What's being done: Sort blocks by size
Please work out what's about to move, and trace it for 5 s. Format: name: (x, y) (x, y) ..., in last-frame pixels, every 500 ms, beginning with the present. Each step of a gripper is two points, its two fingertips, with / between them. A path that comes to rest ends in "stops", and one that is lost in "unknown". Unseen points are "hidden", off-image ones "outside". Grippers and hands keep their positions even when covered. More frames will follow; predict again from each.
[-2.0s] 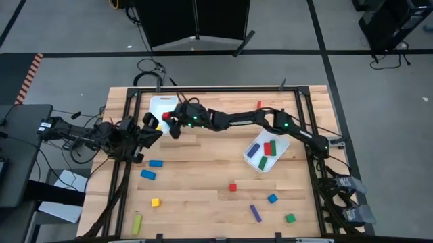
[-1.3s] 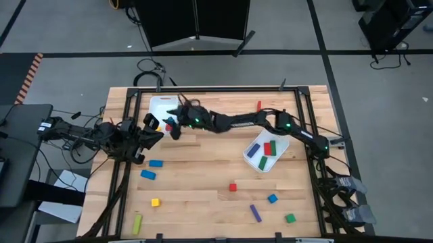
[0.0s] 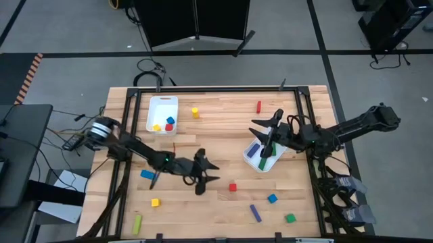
red cube: (233, 187) (233, 187) (233, 187) (233, 187) (233, 187) (233, 187) (233, 187) (237, 181) (233, 171) (226, 160) (196, 128)
robot's left gripper: (220, 169)/(221, 178) (227, 179)/(227, 190) (227, 156)/(228, 168) (229, 144)/(231, 154) (220, 154)/(221, 164) (224, 177)/(223, 191) (233, 180)/(233, 194) (237, 178)/(237, 183) (239, 178)/(238, 183) (231, 164)/(231, 170) (189, 117)/(192, 121)
robot's right gripper: (249, 128)/(251, 121) (248, 137)/(250, 129) (248, 140)/(250, 132) (249, 139)/(251, 131) (249, 134)/(251, 127) (244, 139)/(245, 132) (243, 143)/(244, 135) (243, 142)/(245, 134) (243, 141)/(245, 133) (243, 141)/(245, 133) (242, 125)/(245, 117)

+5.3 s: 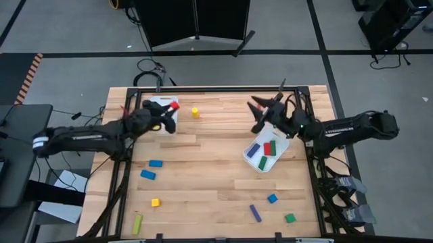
red cube: (174, 106) (167, 113) (162, 120) (160, 123) (160, 123) (160, 123) (160, 123) (160, 123) (160, 123) hidden hidden
long red block: (258, 107) hidden (258, 107) (258, 107) (258, 107) (258, 107) hidden (260, 115) (266, 146) (262, 152) (262, 152)
robot's left gripper: (172, 106)/(176, 108) (163, 117)/(167, 118) (160, 120)/(168, 120) (166, 112)/(173, 110) (164, 103)/(171, 103) (167, 102)/(174, 102) (168, 104)/(174, 104) (166, 103)/(172, 104) (162, 106)/(168, 108) (164, 123)/(169, 128) (154, 144)/(157, 152)
robot's right gripper: (247, 101)/(252, 95) (245, 102)/(249, 98) (244, 97)/(249, 95) (250, 105)/(260, 104) (251, 107)/(261, 105) (255, 112)/(264, 111) (259, 112)/(262, 111) (261, 125)/(263, 123) (272, 149)/(275, 147) (264, 147)/(268, 135) (248, 131)/(255, 124)

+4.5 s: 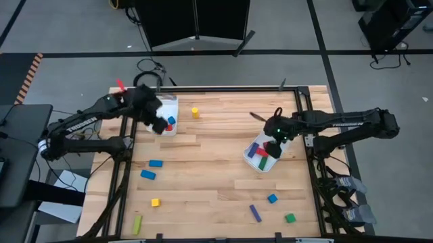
long blue block: (156, 163) (156, 163) hidden hidden hidden (156, 163) (156, 164) (156, 165) (176, 162) (209, 149) (229, 139)
robot's left gripper: (164, 123)/(169, 128) (154, 144)/(157, 152) (158, 155)/(160, 164) (155, 159)/(156, 167) (158, 160)/(160, 168) (158, 160)/(161, 168) (157, 161)/(160, 168) (160, 162)/(162, 167) (182, 160)/(183, 165) (217, 150)/(218, 155) (231, 134)/(231, 140)
robot's right gripper: (264, 147)/(268, 135) (248, 131)/(255, 124) (247, 132)/(253, 124) (245, 130)/(251, 123) (245, 129)/(250, 122) (244, 128)/(250, 122) (244, 128)/(250, 122) (245, 128)/(250, 122) (244, 128)/(249, 122) (243, 109)/(246, 104) (250, 104)/(252, 99)

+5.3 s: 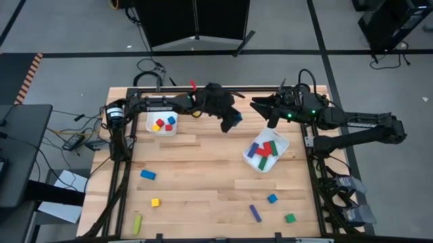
long blue block: (236, 119) (255, 134) (254, 148) (254, 159) stops
robot's left gripper: (241, 116)/(242, 121) (260, 129)/(261, 132) (263, 139)/(264, 144) (251, 114)/(252, 118) (205, 96)/(206, 98) (180, 86)/(182, 87) (168, 86)/(169, 87) stops
robot's right gripper: (250, 103)/(252, 99) (251, 101)/(253, 96) (252, 100)/(253, 95) (252, 99)/(253, 94) (229, 111)/(232, 106) (203, 119)/(207, 112) (194, 114)/(199, 105) (192, 114)/(197, 105) (195, 116)/(200, 106) (194, 118)/(199, 107) (195, 111)/(201, 102)

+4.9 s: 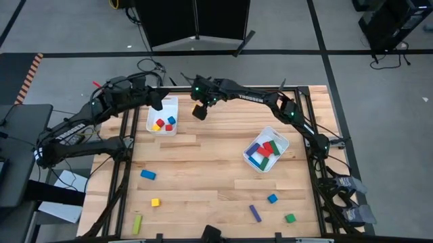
robot's left gripper: (169, 89)/(170, 90) (173, 91)/(174, 92) (173, 91)/(174, 92) (173, 91)/(174, 92) (173, 91)/(174, 92) (173, 91)/(174, 91) (173, 91)/(174, 92) (173, 91)/(174, 92) (173, 91)/(174, 92) (173, 92)/(174, 93) (175, 96)/(176, 97)
robot's right gripper: (196, 111)/(202, 101) (192, 116)/(198, 106) (191, 115)/(196, 104) (191, 122)/(194, 111) (193, 121)/(195, 111) (192, 122)/(194, 113) (190, 121)/(192, 113) (191, 120)/(193, 115) (187, 117)/(189, 112) (196, 112)/(198, 106) (229, 127)/(230, 122)

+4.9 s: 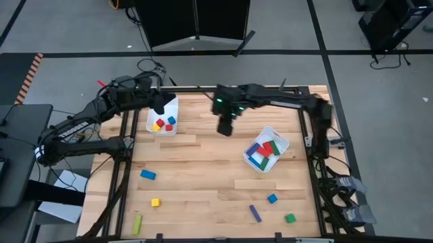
long blue block: (148, 175) (148, 175) (148, 175) (148, 175) (148, 175) (148, 175) (148, 175) hidden (214, 128) (247, 136) (256, 147)
robot's left gripper: (175, 95)/(176, 96) (178, 110)/(179, 111) (179, 138)/(181, 140) (159, 160)/(161, 168) (155, 168)/(154, 179) (150, 171)/(150, 182) (149, 171)/(148, 179) (163, 168)/(163, 174) (208, 131)/(209, 136) (254, 135)/(254, 140) (259, 144)/(261, 153)
robot's right gripper: (220, 124)/(221, 118) (265, 145)/(268, 140) (259, 149)/(264, 141) (250, 140)/(254, 133) (248, 138)/(252, 132) (247, 138)/(251, 132) (247, 138)/(251, 132) (245, 136)/(248, 130) (245, 130)/(247, 124) (262, 111)/(265, 105) (264, 114)/(267, 108)

